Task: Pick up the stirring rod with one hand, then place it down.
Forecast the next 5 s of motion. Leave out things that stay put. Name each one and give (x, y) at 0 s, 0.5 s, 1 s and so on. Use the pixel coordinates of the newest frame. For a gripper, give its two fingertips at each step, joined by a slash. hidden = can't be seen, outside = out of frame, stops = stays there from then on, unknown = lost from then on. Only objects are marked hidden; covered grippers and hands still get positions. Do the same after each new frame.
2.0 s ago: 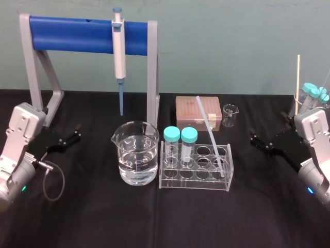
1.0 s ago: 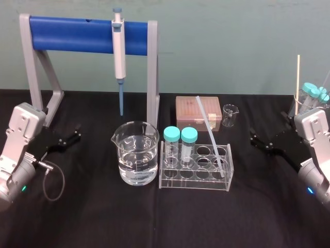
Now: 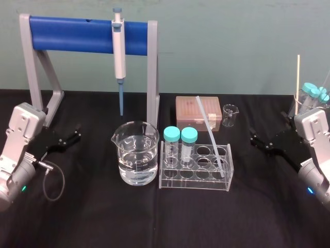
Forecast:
translucent white stirring rod: (210, 136) (210, 136) (210, 136) (210, 136) (210, 136) (210, 136) (210, 136) (211, 136) (212, 136) (213, 135) (215, 127)
robot's right gripper: (250, 128)/(278, 114) (250, 124)/(279, 111) (224, 104)/(251, 93) (200, 106)/(225, 94) (191, 110)/(216, 98) (186, 113)/(210, 102) (185, 114)/(209, 103) (188, 113)/(206, 104) (194, 110)/(202, 107) (198, 109)/(200, 108) (201, 100)/(203, 99)

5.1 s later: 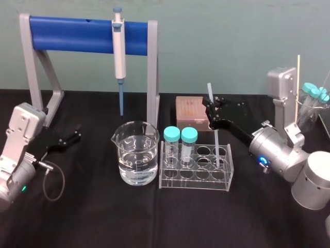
translucent white stirring rod: (215, 125) (221, 100) (227, 86) (229, 84) (228, 86) (227, 86) (227, 85) (227, 85) (227, 85) (228, 87) (228, 93)
robot's right gripper: (202, 97)/(205, 96) (209, 74)/(212, 73) (219, 52)/(222, 51) (220, 53)/(223, 52) (218, 55)/(220, 54) (217, 55)/(220, 54) (217, 54)/(220, 53) (217, 54)/(220, 52) (218, 55)/(220, 53) (218, 56)/(221, 55) (219, 59)/(222, 57)

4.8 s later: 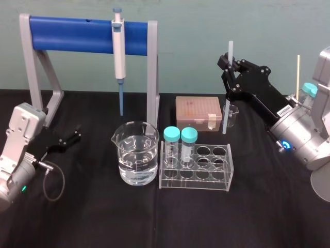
translucent white stirring rod: (228, 87) (227, 101) (225, 104) (222, 107) (221, 112) (219, 120) (219, 126) (219, 130) (218, 131) (213, 134) (213, 135)
robot's right gripper: (219, 57)/(222, 55) (217, 72)/(220, 71) (217, 78)/(220, 76) (214, 77)/(216, 76) (211, 86)/(213, 85) (209, 93)/(212, 92) (209, 99)/(212, 98) (209, 104)/(212, 103) (208, 104)/(213, 102) (201, 105)/(217, 98) (197, 107)/(222, 96)

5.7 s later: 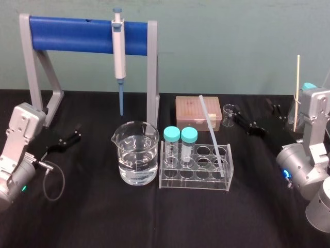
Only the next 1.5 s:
robot's right gripper: (234, 105)/(262, 100) (234, 118)/(262, 113) stops

